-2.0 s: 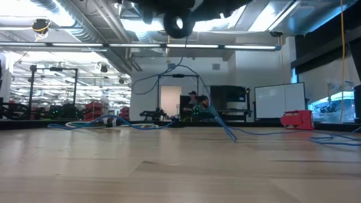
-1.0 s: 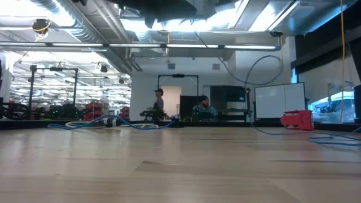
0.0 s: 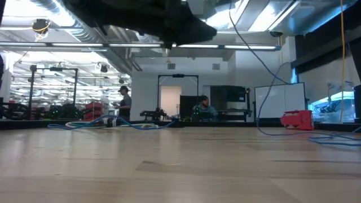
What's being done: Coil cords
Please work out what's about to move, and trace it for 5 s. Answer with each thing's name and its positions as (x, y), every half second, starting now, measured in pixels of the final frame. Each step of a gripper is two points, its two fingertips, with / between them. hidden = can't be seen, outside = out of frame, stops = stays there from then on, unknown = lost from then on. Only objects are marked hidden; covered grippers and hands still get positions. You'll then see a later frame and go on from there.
blue cord: (281, 106) (275, 120) (270, 119) (264, 115) (258, 110) (255, 109) (255, 109) (255, 109) (256, 111) (258, 115) (260, 119)
robot's left gripper: (213, 39)/(217, 35) (239, 34)/(244, 27) (234, 45)/(240, 42) (236, 47)/(239, 43) (230, 48)/(232, 43) (236, 49)/(239, 43) (242, 43)/(245, 36) (243, 39)/(244, 39) (234, 64)/(234, 64) (218, 90)/(218, 90) (215, 94)/(215, 94)

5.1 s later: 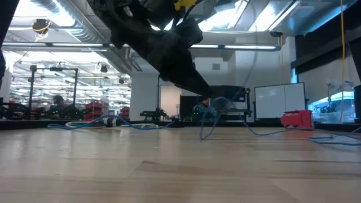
blue cord: (261, 120) (270, 119) (265, 119) (287, 119) (285, 119) (286, 119) (284, 120) (281, 121) (282, 121) (284, 120) (278, 122)
robot's left gripper: (211, 93)/(211, 91) (214, 23)/(214, 17) (224, 8)/(225, 2) (228, 11)/(231, 6) (239, 17)/(243, 12) (245, 21)/(249, 17) (244, 28)/(244, 28) (227, 32)/(227, 32) (224, 46)/(227, 45) (239, 54)/(242, 53) (242, 50)/(243, 49)

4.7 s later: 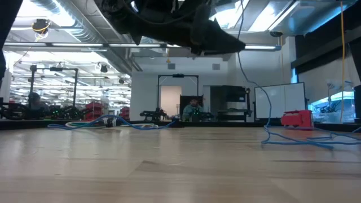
blue cord: (284, 120) (274, 123) (264, 127) (254, 127) (256, 127) (259, 126) (262, 125) (269, 119) stops
black ring-shaped spool: hidden hidden hidden (213, 17) (202, 39) hidden hidden hidden hidden hidden hidden
robot's left gripper: (241, 49)/(244, 47) (238, 56)/(238, 56) (182, 55)/(182, 55) (173, 44)/(173, 44) (187, 23)/(187, 23) (211, 11)/(211, 11) (216, 25)/(216, 25) (216, 26)/(217, 26) (217, 46)/(222, 45) (215, 24)/(220, 21) (226, 44)/(230, 41)
robot's right gripper: outside outside outside (222, 13)/(222, 13) (209, 38)/(209, 38) (202, 33)/(202, 33) (203, 1)/(203, 1) outside outside outside outside

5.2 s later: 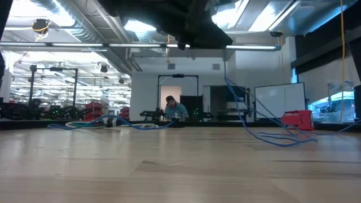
blue cord: (269, 118) (247, 119) (226, 119) (215, 118) (207, 119) (212, 117) (219, 115) (227, 112) (232, 109) (235, 107) (233, 110)
black ring-shaped spool: hidden hidden (214, 21) (209, 15) (218, 37) hidden hidden hidden hidden hidden hidden
robot's left gripper: (226, 46)/(231, 43) (217, 55)/(218, 55) (174, 58)/(175, 58) (162, 62)/(162, 62) (155, 65)/(155, 65) (183, 38)/(183, 38) (201, 23)/(202, 23) (205, 27)/(205, 26) (205, 31)/(205, 31) (207, 54)/(207, 54) (199, 74)/(199, 74)
robot's right gripper: outside outside (220, 8)/(220, 8) (215, 18)/(215, 18) (224, 30)/(224, 30) (219, 62)/(219, 62) (201, 47)/(201, 47) (196, 1)/(196, 1) outside outside outside

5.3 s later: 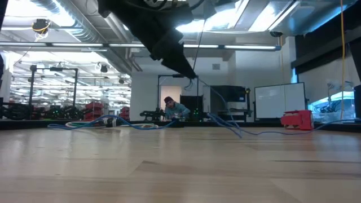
blue cord: (232, 112) (235, 113) (235, 112) (233, 113) (230, 113) (228, 114) (226, 116) (223, 119) (223, 118) (225, 117) (226, 116)
robot's left gripper: (192, 81)/(192, 82) (173, 98)/(173, 102) (198, 27)/(199, 25) (225, 7)/(229, 2) (225, 3)/outside (227, 1)/outside (223, 20)/(224, 20) (190, 41)/(190, 41) (183, 42)/(183, 42) (205, 8)/(205, 8) (226, 4)/(226, 4)
robot's right gripper: outside outside outside outside outside outside outside outside (242, 14)/(242, 14) (234, 6)/(234, 6) outside

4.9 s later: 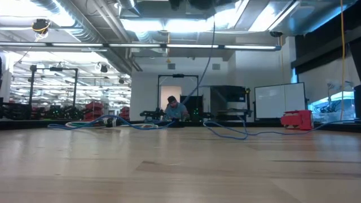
blue cord: (226, 116) (228, 115) (235, 123) (248, 122) (259, 120) (260, 118) stops
robot's left gripper: outside outside (174, 52)/(175, 51) (196, 9)/(199, 4) outside outside outside outside outside outside outside

